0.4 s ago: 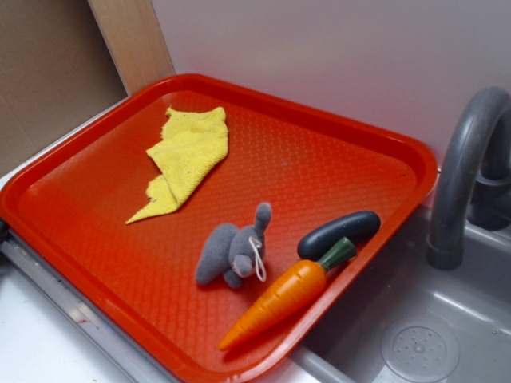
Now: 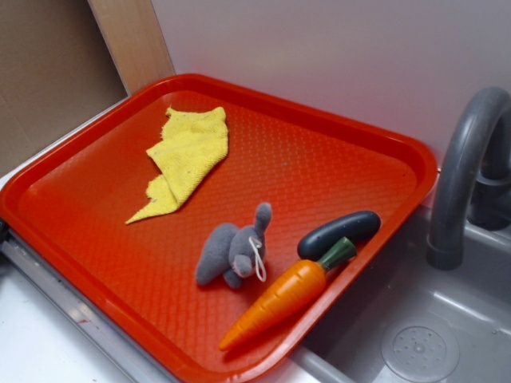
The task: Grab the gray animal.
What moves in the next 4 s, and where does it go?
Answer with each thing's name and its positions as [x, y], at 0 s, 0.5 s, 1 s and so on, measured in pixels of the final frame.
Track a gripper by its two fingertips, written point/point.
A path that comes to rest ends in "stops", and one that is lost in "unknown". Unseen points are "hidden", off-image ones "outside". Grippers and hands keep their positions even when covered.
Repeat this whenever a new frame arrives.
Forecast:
gray plush rabbit: [235, 251] [235, 251] [235, 251] [235, 251] [235, 251] [235, 255] [244, 258] [165, 152] [117, 89]
black robot gripper: outside outside [64, 88]/[125, 35] [100, 137]/[167, 89] [161, 219]/[236, 179] [203, 279]/[265, 242] [226, 290]/[273, 259] [153, 176]/[188, 147] [109, 108]/[137, 80]

